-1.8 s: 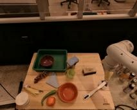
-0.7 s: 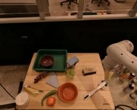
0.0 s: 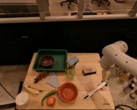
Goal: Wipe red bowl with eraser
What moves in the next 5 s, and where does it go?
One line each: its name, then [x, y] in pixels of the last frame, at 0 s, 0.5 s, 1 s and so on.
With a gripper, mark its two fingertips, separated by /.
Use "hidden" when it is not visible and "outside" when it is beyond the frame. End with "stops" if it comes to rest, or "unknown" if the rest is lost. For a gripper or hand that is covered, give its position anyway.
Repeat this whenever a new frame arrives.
robot's right gripper: [104, 79]/[99, 64] [103, 79]/[97, 64] [101, 78]/[94, 64] [100, 77]/[93, 64] [100, 77]/[92, 65] [99, 78]/[91, 66] [99, 78]/[91, 67] [99, 78]/[90, 67] stops

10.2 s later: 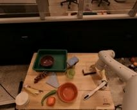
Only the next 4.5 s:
robot's right gripper: [101, 78]/[92, 68] [101, 78]/[93, 68] [102, 78]/[93, 68] [102, 78]/[93, 68] [102, 78]/[93, 68] [103, 77]/[94, 67] [103, 77]/[94, 67] [101, 77]/[92, 67] [99, 77]/[90, 67] [97, 77]/[89, 68]

